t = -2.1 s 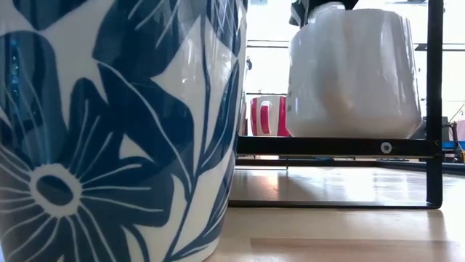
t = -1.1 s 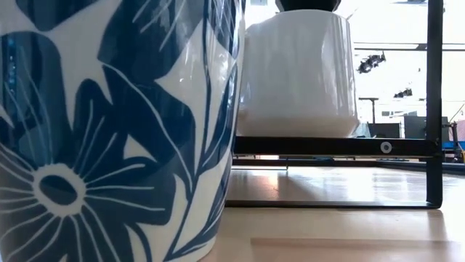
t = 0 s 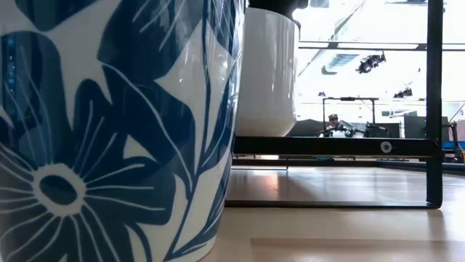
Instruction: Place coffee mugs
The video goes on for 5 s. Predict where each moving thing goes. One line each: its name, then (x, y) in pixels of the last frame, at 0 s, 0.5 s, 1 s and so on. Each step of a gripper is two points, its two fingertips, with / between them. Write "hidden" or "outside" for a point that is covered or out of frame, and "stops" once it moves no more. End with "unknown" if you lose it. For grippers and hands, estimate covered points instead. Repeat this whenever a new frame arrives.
white mug: (239, 74) (226, 70) (219, 69) stops
blue floral mug: (103, 116) (92, 116) stops
black gripper: (248, 61)/(262, 61) (237, 57)/(252, 57) (231, 57)/(246, 57) (228, 58)/(246, 59) (224, 57)/(252, 59) (218, 45)/(250, 49) (211, 31)/(243, 35) outside outside outside outside

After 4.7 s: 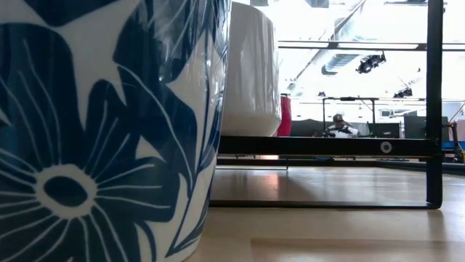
yellow mug: hidden hidden hidden hidden hidden hidden (224, 0) (239, 3) (264, 7) (289, 12) (304, 25)

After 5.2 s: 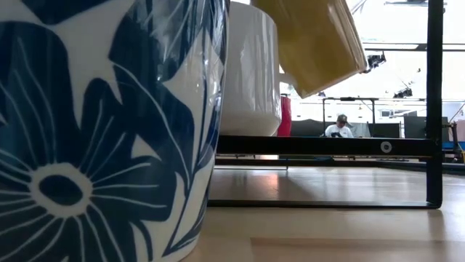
yellow mug: (309, 31) (308, 42) (307, 54) (301, 61) (301, 60) (301, 66) (302, 67) (302, 66) (302, 66) (302, 70) (302, 73)
black gripper: outside outside (293, 39)/(285, 42) (291, 44)/(283, 47) (289, 42)/(281, 46) (296, 49)/(288, 53) (297, 51)/(289, 54) (297, 50)/(289, 53) (296, 50)/(288, 53) (301, 55)/(293, 57) (306, 58)/(295, 60)

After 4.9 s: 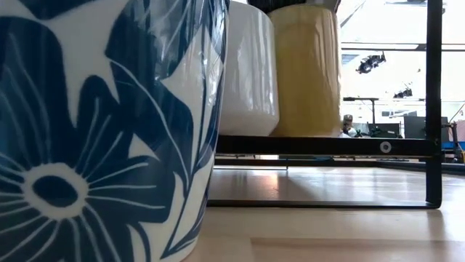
black gripper: (305, 58)/(296, 60) (309, 58)/(291, 60) (307, 46)/(283, 49) (302, 33)/(280, 34) outside outside outside outside (296, 38)/(319, 39) (296, 44)/(315, 45) (295, 50)/(310, 51)

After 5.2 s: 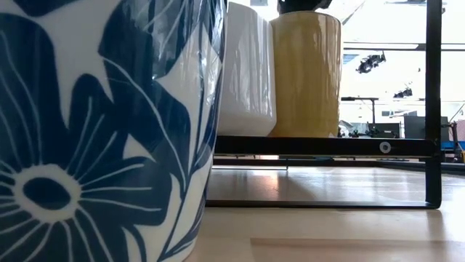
yellow mug: (303, 76) (303, 76) (303, 76) (307, 75) (321, 73) (314, 73) (303, 76) (293, 78) (291, 80) (289, 85) (283, 93)
black gripper: (295, 52)/(309, 54) (298, 54)/(310, 55) (300, 56)/(312, 57) (305, 56)/(315, 58) (313, 54)/(324, 56) (309, 58)/(319, 59) (307, 62)/(317, 65) (306, 67)/(315, 70) (312, 70)/(321, 73) (315, 77)/(323, 80) (311, 89)/(318, 92)

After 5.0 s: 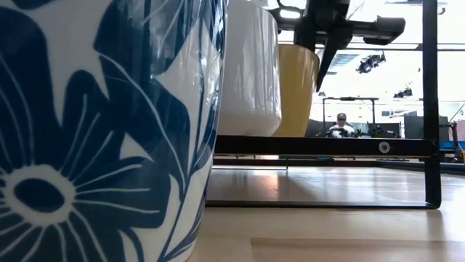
yellow mug: (283, 94) (276, 100) (291, 102) (284, 102) (274, 101) (268, 103) stops
black gripper: (310, 90)/(318, 92) (304, 94)/(311, 96) (315, 91)/(323, 92) (308, 90)/(316, 91) (300, 90)/(306, 92) (294, 93)/(300, 95) (290, 93)/(299, 96) (284, 93)/(301, 95) (268, 51)/(291, 55) (251, 6)/(280, 11) outside

